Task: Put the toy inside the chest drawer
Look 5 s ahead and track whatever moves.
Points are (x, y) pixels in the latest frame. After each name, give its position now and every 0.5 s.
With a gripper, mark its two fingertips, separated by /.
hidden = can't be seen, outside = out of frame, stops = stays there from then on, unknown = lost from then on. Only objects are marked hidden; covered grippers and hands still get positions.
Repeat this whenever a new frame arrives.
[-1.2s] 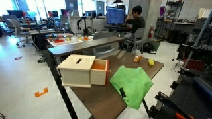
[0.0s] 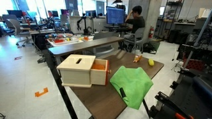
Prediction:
small orange plush toy: (137, 59) (137, 59) (137, 59) (137, 59) (137, 59) (137, 59) (137, 59) (137, 59) (137, 59) (133, 56) (126, 48)
gripper: outside outside (173, 3)/(159, 5) (154, 28)/(141, 32) (154, 42)/(140, 47) (159, 46)/(145, 49) (153, 51)/(141, 53) (148, 55)/(136, 55) (141, 59)/(132, 58) (135, 56)/(131, 56) (129, 47)/(127, 47)

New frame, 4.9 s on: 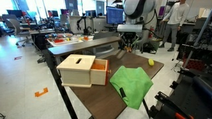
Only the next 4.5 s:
small orange plush toy: (128, 49) (112, 46) (99, 57) (104, 63) (104, 65) (101, 66) (100, 66) (101, 65) (102, 66) (102, 66)
gripper: (130, 48)/(128, 48) (113, 45)/(110, 45) (101, 55)/(98, 55) (106, 60)/(103, 61) (105, 65)/(103, 65) (102, 65)/(100, 65) (103, 66)/(94, 67) (107, 65)/(94, 65) (107, 56)/(91, 55) (108, 56)/(91, 56)

